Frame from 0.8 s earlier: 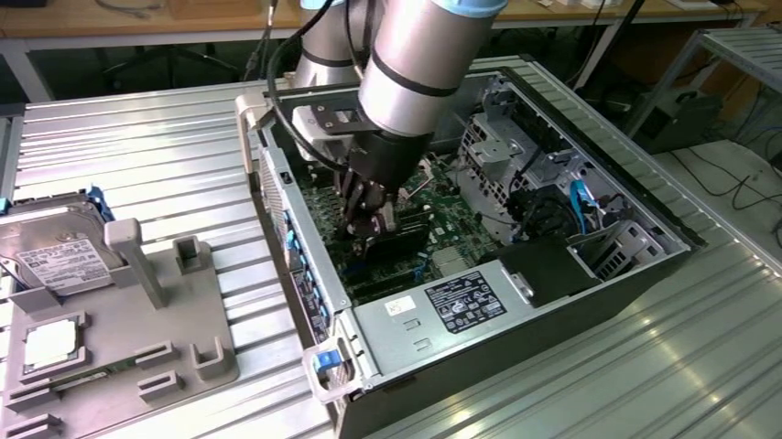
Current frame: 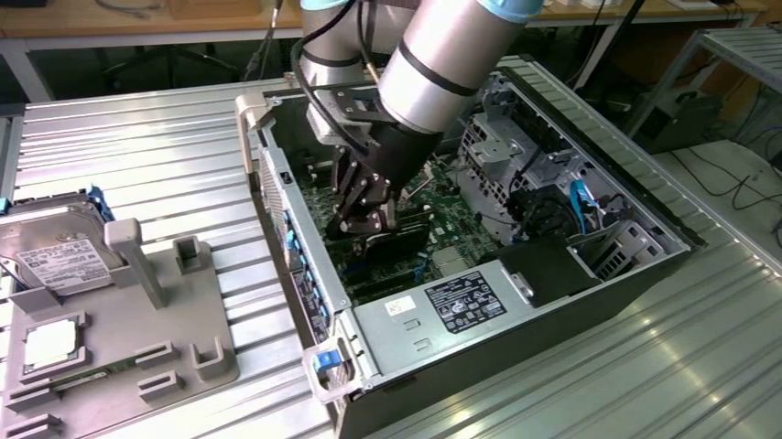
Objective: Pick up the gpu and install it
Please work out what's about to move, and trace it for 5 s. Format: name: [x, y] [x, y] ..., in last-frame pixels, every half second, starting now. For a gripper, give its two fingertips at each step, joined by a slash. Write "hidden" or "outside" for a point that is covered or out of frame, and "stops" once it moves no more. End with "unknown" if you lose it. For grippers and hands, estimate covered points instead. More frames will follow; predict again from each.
gripper: [335, 234]/[335, 235] [331, 232]/[332, 232] [328, 229]/[328, 229] [323, 228]/[323, 228] [321, 231]/[321, 231] [320, 232]/[320, 233] [322, 233]/[322, 233] [330, 232]/[330, 233] [337, 232]/[337, 233] stops

